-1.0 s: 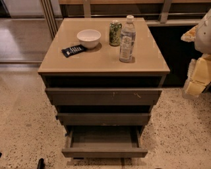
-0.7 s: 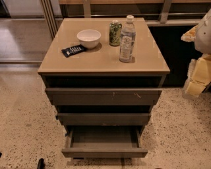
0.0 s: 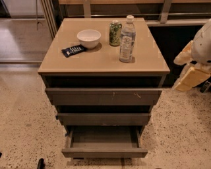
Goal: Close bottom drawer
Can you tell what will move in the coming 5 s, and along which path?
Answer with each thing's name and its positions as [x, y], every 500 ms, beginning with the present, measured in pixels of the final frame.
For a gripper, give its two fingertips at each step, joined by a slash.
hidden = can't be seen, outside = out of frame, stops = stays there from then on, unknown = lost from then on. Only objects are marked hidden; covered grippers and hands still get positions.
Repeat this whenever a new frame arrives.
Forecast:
robot gripper with yellow fingers: [174, 62]/[173, 88] [161, 93]/[161, 99] [149, 113]/[149, 115] [149, 118]/[150, 120] [145, 135]/[146, 138] [141, 143]/[142, 146] [137, 152]/[138, 154] [135, 153]/[136, 156] [130, 157]/[131, 160] [126, 158]/[127, 161] [125, 159]/[126, 161]

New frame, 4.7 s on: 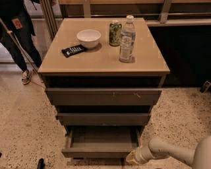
gray wooden drawer: [105, 142] [105, 142] [105, 142] [105, 142] [104, 140] [104, 137] [104, 134] [104, 131] stops
robot gripper with yellow fingers: [126, 158]/[127, 161] [125, 159]/[126, 161] [124, 158]/[125, 161] [124, 156]/[125, 159] [122, 153]/[123, 155] [120, 148]/[120, 151] [118, 142]/[119, 144] [118, 138]/[118, 140] [117, 136]/[118, 138] [117, 139]/[117, 142] [119, 150]/[119, 155]

